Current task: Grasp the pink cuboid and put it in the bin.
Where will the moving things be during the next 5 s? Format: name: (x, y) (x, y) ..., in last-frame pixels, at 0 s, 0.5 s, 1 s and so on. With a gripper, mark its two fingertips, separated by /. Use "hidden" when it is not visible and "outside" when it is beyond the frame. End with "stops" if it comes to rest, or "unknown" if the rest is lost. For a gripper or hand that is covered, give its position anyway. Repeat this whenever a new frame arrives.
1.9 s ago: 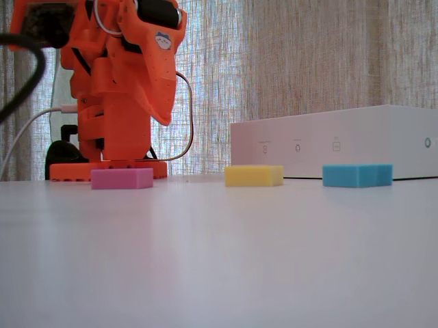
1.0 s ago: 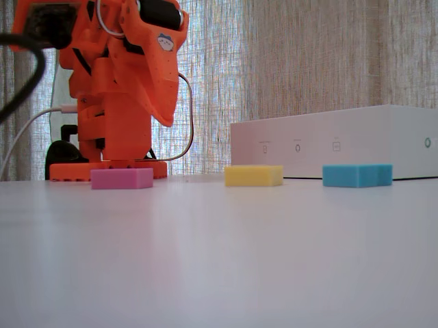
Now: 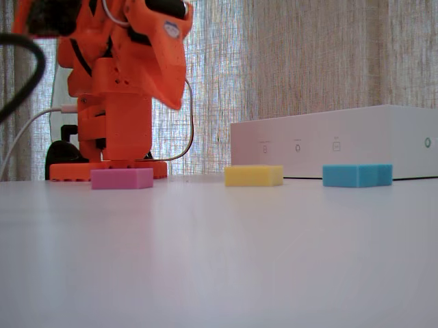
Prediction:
pink cuboid: (122, 178) (122, 178) (122, 178) (122, 178) (122, 178) (117, 169) (110, 158) (105, 149) hidden (302, 87) (309, 87)
orange gripper: (175, 109)/(179, 108) (169, 102)/(144, 88) (163, 96)/(110, 68) (153, 112)/(91, 86) (138, 165)/(96, 162) (129, 168)/(98, 170) (121, 159)/(99, 161) (115, 152)/(100, 154) outside (289, 100)/(316, 79) (295, 98)/(328, 78)

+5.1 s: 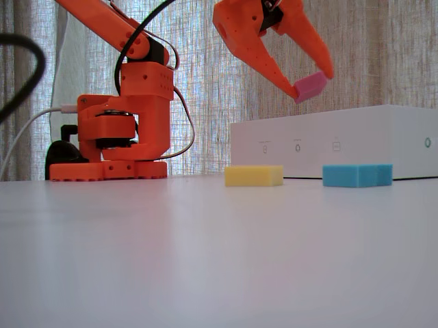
orange gripper: (297, 98)/(331, 78) (308, 87)/(368, 26) outside outside (162, 106)/(170, 88) (157, 123)/(160, 122) stops

